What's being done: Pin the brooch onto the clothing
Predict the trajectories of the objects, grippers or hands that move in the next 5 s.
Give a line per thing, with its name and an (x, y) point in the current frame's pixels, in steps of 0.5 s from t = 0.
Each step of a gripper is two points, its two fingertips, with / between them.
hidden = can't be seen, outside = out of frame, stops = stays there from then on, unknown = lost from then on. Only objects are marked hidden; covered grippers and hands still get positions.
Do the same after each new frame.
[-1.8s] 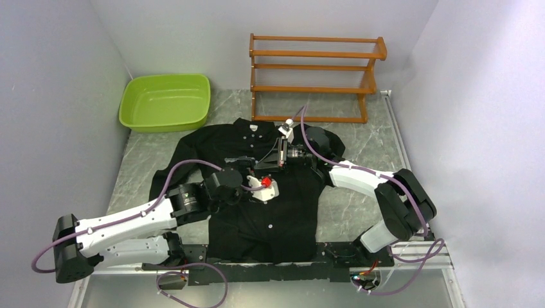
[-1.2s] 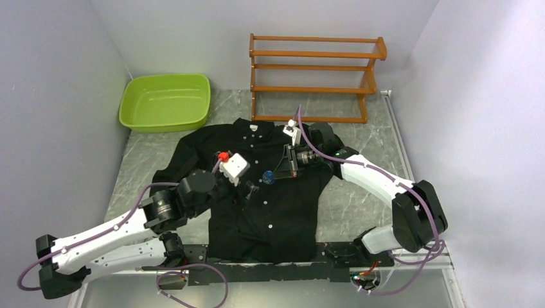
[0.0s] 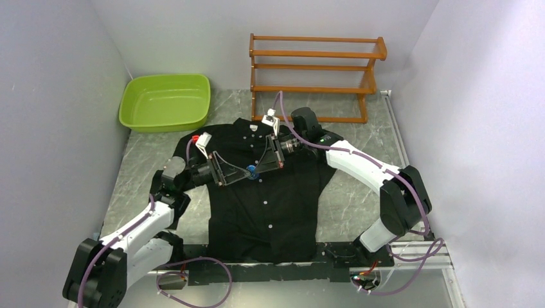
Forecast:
blue round brooch: (252, 172) (250, 169) (249, 166) (249, 165) (249, 165) (249, 169) (251, 180) (253, 191) (248, 172) (243, 153) (280, 149)
robot's left gripper: (248, 172)/(250, 173) (248, 171)/(248, 171) (247, 168)/(247, 168) (247, 168)/(247, 168) (247, 167)/(247, 167) (247, 167)/(247, 167) (238, 166)/(246, 169) (245, 177)/(247, 180) (233, 175)/(245, 177) (226, 177)/(237, 176) (252, 171)/(269, 173)
robot's right gripper: (255, 171)/(255, 171) (253, 168)/(253, 168) (251, 166)/(252, 165) (251, 159)/(251, 159) (250, 161)/(251, 160) (251, 162)/(251, 162) (256, 169)/(257, 169) (255, 188)/(255, 188) (257, 176)/(257, 176) (245, 150)/(245, 150) (284, 147)/(284, 147)

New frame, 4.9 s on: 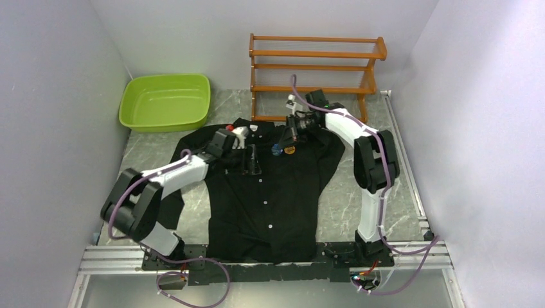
blue round brooch: (277, 150) (289, 147) (288, 150) (280, 157) (276, 162) (292, 156) (284, 156) (274, 156) (264, 161) (269, 160) (275, 160)
orange round brooch: (290, 149) hidden hidden (282, 176) (281, 179) (281, 179) (282, 172) (283, 165) stops
robot's left gripper: (244, 171)/(260, 172) (257, 178)/(275, 186) (261, 190)/(267, 193) (234, 206)/(252, 216) (246, 174)/(263, 177) (255, 162)/(270, 165) (262, 144)/(265, 144) (245, 147)/(260, 150) (233, 161)/(250, 163) (241, 169)/(257, 172) (245, 178)/(261, 181)
robot's right gripper: (277, 148)/(277, 148) (292, 145)/(293, 145) (292, 146)/(292, 146) (281, 156)/(281, 156) (270, 164)/(270, 164) (293, 156)/(293, 156) (291, 153)/(291, 153) (274, 153)/(274, 153) (264, 161)/(264, 161) (269, 159)/(269, 160) (275, 158)/(275, 158)

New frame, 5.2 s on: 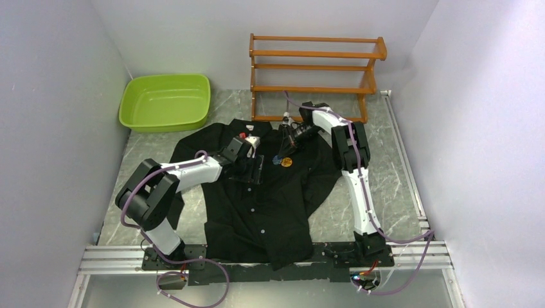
robot's left gripper: (245, 177)/(261, 180) (244, 174)/(259, 178) (260, 151)/(272, 160) (272, 157)/(279, 168) (271, 160)/(276, 169) (268, 162)/(268, 162) (265, 161)/(265, 161) (263, 157)/(266, 162) (278, 153)/(284, 171) (285, 155)/(291, 166) (288, 152)/(289, 154)

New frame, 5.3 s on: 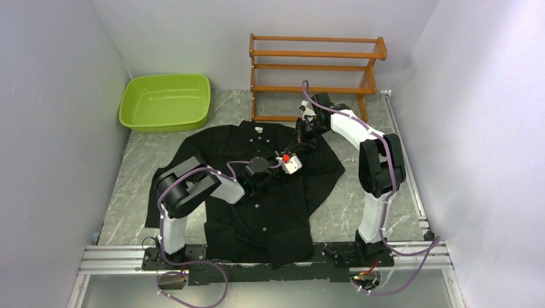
black button-up shirt: (257, 187) (257, 187) (256, 189) (254, 190) (254, 191) (254, 191) (254, 191) (254, 191) (254, 191) (252, 194) (250, 197)
orange round brooch: hidden (291, 153) (288, 155) (286, 155) (285, 153) (282, 153) (279, 154) (278, 155) (277, 156) (281, 154) (285, 154)
robot's left gripper: (288, 152)/(288, 153) (285, 151)/(286, 151) (281, 149)/(281, 149) (276, 151)/(277, 152) (277, 145)/(277, 146) (276, 146)/(277, 146) (274, 147)/(274, 147) (274, 148)/(274, 149) (272, 148)/(272, 149) (275, 145)/(275, 145) (276, 145)/(277, 145)
robot's right gripper: (288, 152)/(288, 152) (284, 148)/(292, 151) (287, 133)/(299, 135) (287, 145)/(294, 143) (285, 151)/(290, 149) (280, 157)/(281, 155) (278, 158)/(278, 158) (278, 160)/(278, 160) (276, 160)/(276, 160) (278, 159)/(290, 153) (295, 145)/(310, 136)

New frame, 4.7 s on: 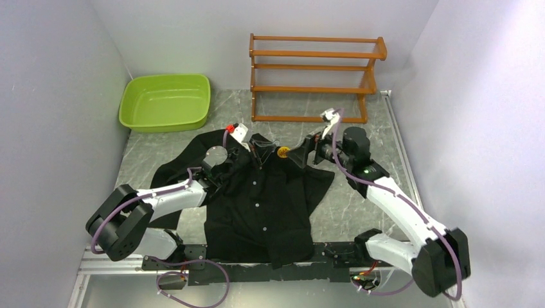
blue round brooch: (274, 145) (279, 148) (282, 150) (282, 150) (281, 148) (281, 147) (281, 149) (281, 153) (281, 155) stops
orange round brooch: (284, 151) (286, 156) (288, 159) (289, 160) (287, 159) (285, 158) (285, 160) (285, 163) (285, 166) (285, 168) hidden
robot's left gripper: (275, 144)/(275, 145) (279, 148)/(279, 148) (280, 151)/(280, 151) (281, 152)/(281, 152) (280, 152)/(280, 152) (281, 144)/(281, 144) (281, 150)/(281, 151) (280, 153)/(280, 153) stops
robot's right gripper: (287, 152)/(303, 143) (293, 149)/(303, 139) (288, 158)/(289, 148) (285, 155)/(284, 153) (285, 155)/(285, 155) (279, 150)/(279, 150) (282, 155)/(285, 151) (288, 162)/(295, 150) (280, 169)/(284, 156) (278, 165)/(279, 157) (278, 169)/(279, 157)

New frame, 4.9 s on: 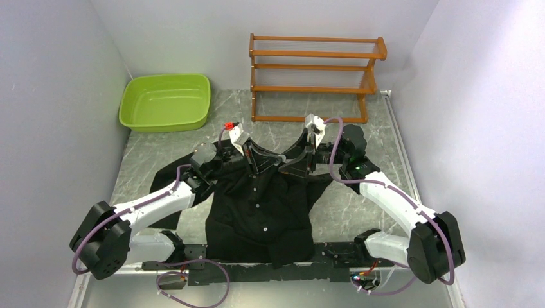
robot's left gripper: (281, 157)/(281, 157) (281, 158)/(281, 158) (269, 148)/(277, 162) (267, 159)/(274, 173) (271, 155)/(275, 168) (274, 152)/(276, 162) (277, 160)/(277, 160) stops

